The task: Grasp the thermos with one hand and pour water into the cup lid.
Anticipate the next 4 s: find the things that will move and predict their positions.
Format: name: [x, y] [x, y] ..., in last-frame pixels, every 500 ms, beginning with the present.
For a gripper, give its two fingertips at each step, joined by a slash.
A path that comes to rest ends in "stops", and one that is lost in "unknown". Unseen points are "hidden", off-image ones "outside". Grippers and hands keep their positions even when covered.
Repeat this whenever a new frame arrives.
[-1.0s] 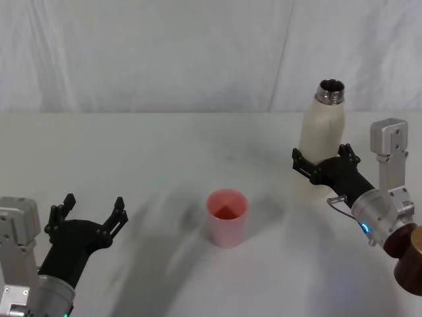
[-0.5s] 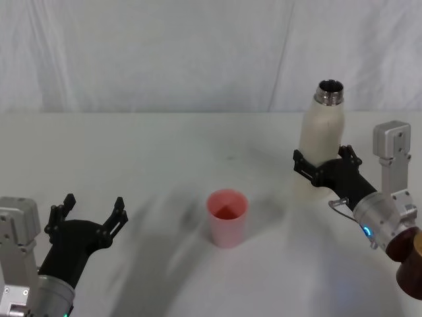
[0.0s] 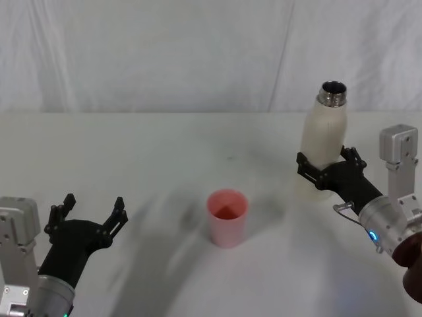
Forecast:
robot's right gripper: [298, 152]/[334, 143] [303, 165]/[338, 155] [311, 165]/[348, 155] [319, 165]/[359, 154] [322, 166]/[364, 152] [311, 177]/[350, 161] [306, 187]/[345, 171] [313, 190]/[352, 176] [317, 184]/[356, 171]

